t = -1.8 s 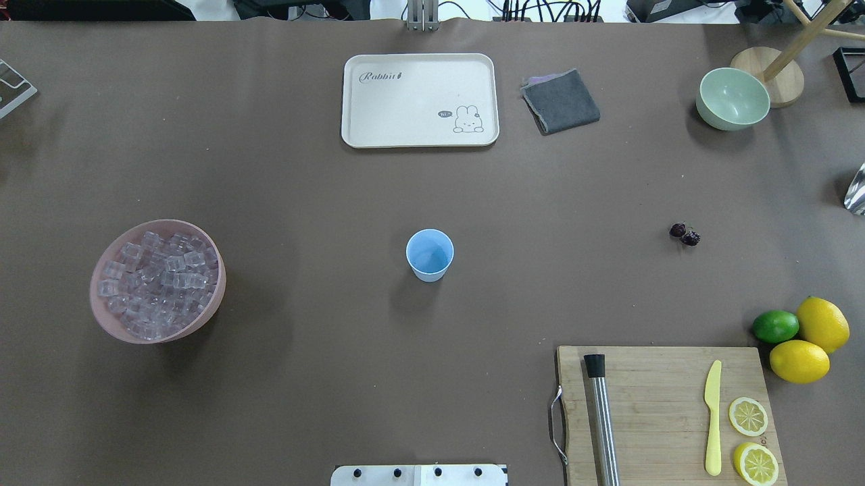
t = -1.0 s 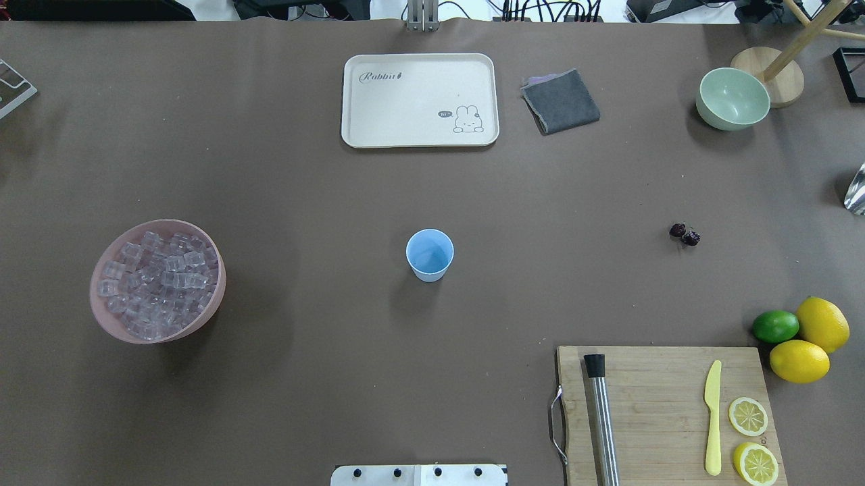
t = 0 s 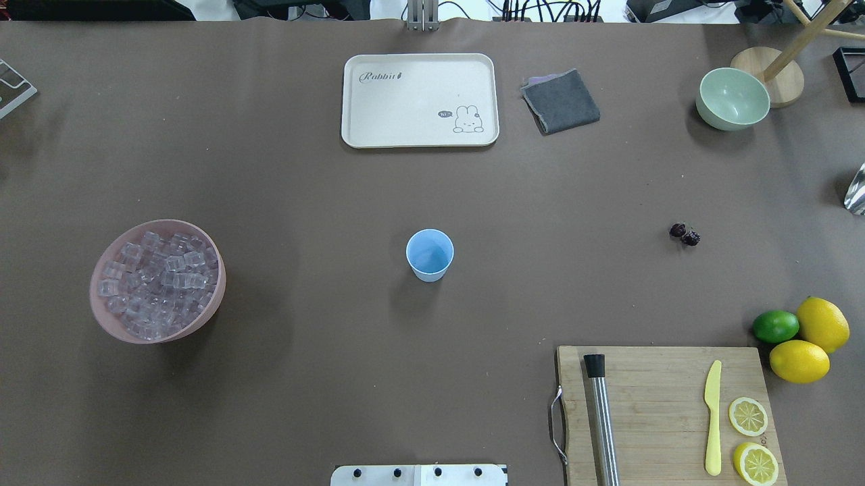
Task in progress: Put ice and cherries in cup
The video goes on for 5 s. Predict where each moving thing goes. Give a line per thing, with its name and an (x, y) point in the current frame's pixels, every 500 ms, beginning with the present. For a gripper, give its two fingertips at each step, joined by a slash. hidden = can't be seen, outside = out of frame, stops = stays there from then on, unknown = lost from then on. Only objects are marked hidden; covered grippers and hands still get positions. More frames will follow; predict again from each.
robot's left gripper: outside outside outside outside outside outside/(42, 211) (93, 224)/(138, 235) (141, 260)/(184, 272) (159, 277)/(197, 289) (167, 285)/(203, 294) (173, 287)/(202, 295)

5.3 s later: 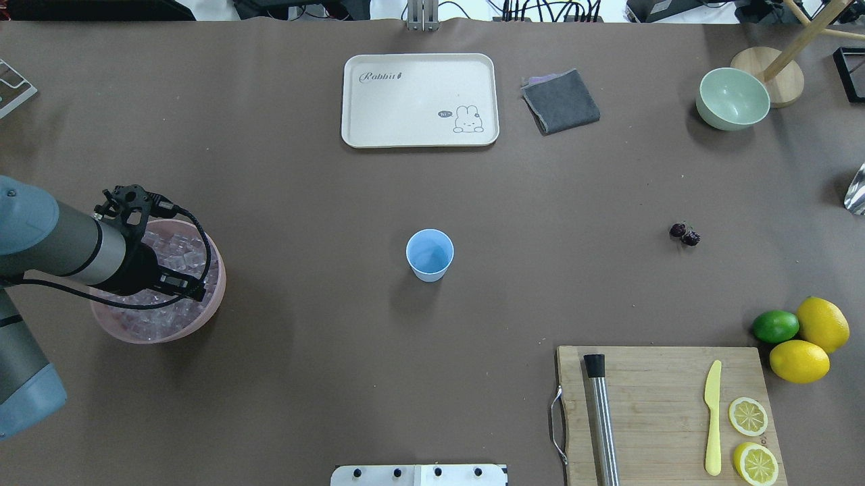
robot's left gripper: (175, 287)/(202, 295) (180, 285)/(207, 293) (185, 283)/(211, 290) (195, 279)/(195, 279) (192, 271)/(193, 272) (173, 259)/(211, 270) (170, 249)/(208, 268) (175, 251)/(211, 275) (185, 261)/(219, 286) (193, 266)/(222, 288) (207, 269)/(220, 279)

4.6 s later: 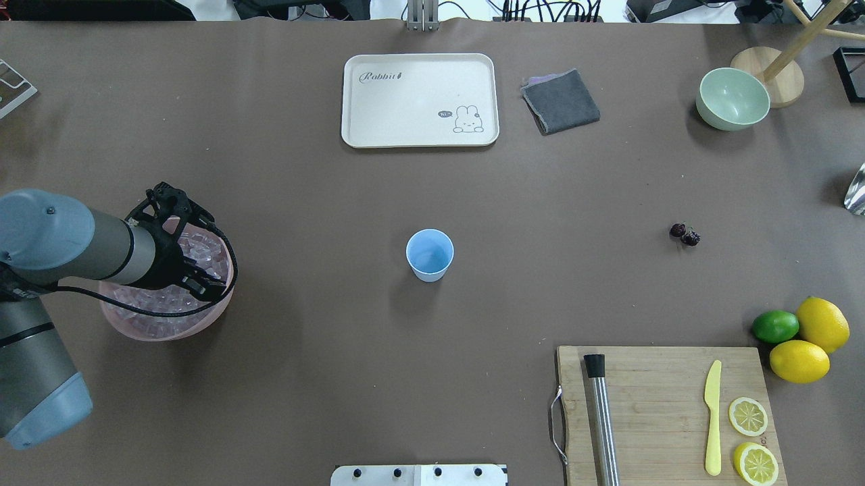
clear ice cube: (215, 286) (212, 273) (208, 259) (255, 227) (375, 223) (441, 241) (431, 252) (423, 262) stops
robot's left gripper: (194, 266)/(223, 287) (209, 270)/(219, 277) (203, 260)/(213, 267) (246, 218)/(258, 224) (374, 221)/(388, 225) (416, 239)/(430, 242) (411, 235)/(439, 242) (346, 215)/(395, 227) (221, 236)/(269, 249) (169, 252)/(218, 264) (163, 259)/(208, 274)

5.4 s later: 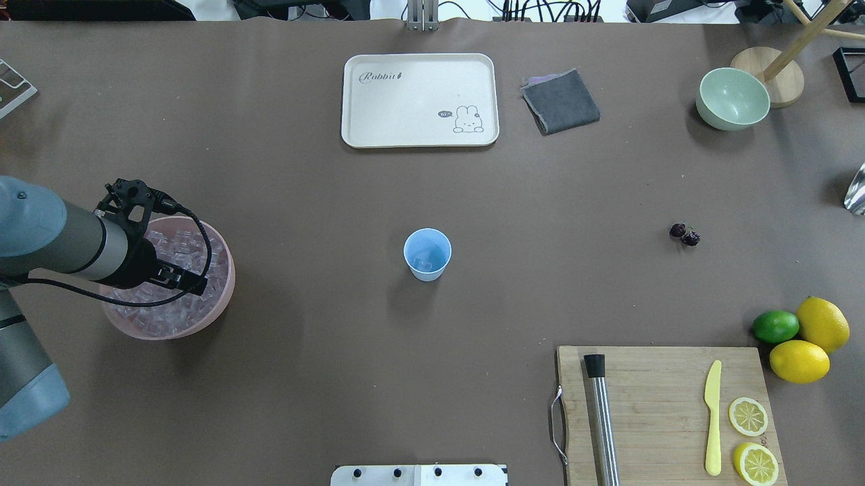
clear ice cube: hidden hidden (201, 279) hidden hidden (200, 275) (209, 266) (222, 252) (293, 248) (380, 247) (438, 246)
robot's left gripper: (157, 272)/(202, 287) (166, 280)/(210, 296) (166, 277)/(209, 294) (169, 271)/(212, 288) (170, 266)/(212, 282) (176, 266)/(206, 277) (177, 262)/(202, 271) (194, 246)/(220, 254) (283, 223)/(311, 227) (372, 245)/(401, 247) (415, 244)/(444, 245)

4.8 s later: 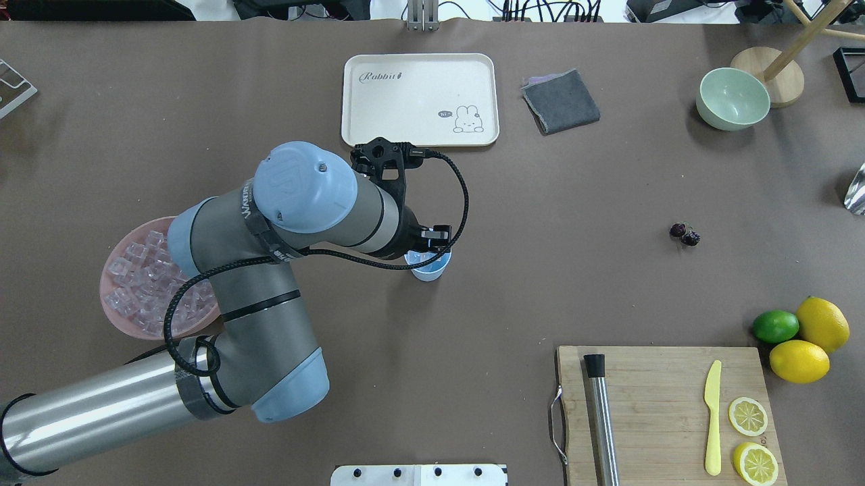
pair of dark cherries: (685, 235) (685, 235) (685, 235) (685, 235) (685, 235) (685, 235) (685, 235) (685, 235) (678, 235) (670, 234) (666, 234)
robot's left gripper: (408, 247)/(437, 248) (418, 242)/(448, 243) (400, 230)/(453, 230) (312, 210)/(364, 209) (208, 191)/(260, 193) (167, 191)/(218, 195) (160, 192)/(212, 195) (159, 190)/(211, 194) (158, 190)/(210, 194) (156, 188)/(208, 191) (112, 168)/(163, 175)
robot's right gripper: outside outside outside (827, 198)/outside (734, 212)/(777, 194) (691, 225)/(725, 206) (683, 230)/(711, 216) (679, 235)/(703, 223) (679, 240)/(698, 231) (686, 234)/(686, 234) (661, 223)/(661, 223)

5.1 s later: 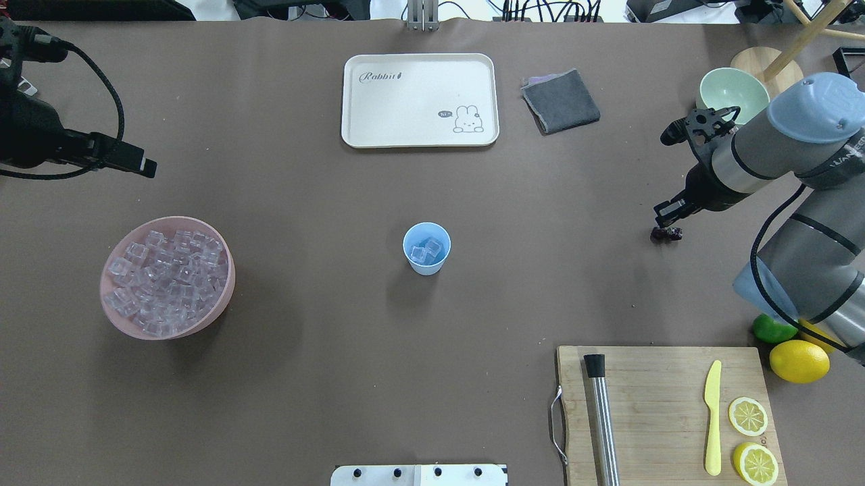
pair of dark cherries: (666, 234) (666, 234) (665, 234) (660, 236) (654, 235) (617, 222) (500, 242) (442, 259) (423, 254) (425, 237) (423, 255)
robot's left gripper: (102, 164)/(154, 171) (93, 159)/(145, 166) (93, 158)/(145, 165) (90, 156)/(142, 163) (88, 157)/(141, 163) (78, 152)/(130, 160) outside/(23, 170) outside outside stops
robot's right gripper: (659, 223)/(660, 223) (651, 233)/(681, 221) (651, 236)/(677, 225) (656, 236)/(667, 231) (661, 234)/(662, 234) (623, 218)/(625, 218) (503, 236)/(505, 236) (436, 256)/(437, 256) (423, 248)/(424, 248) (424, 229)/(426, 229) (422, 221)/(455, 221)

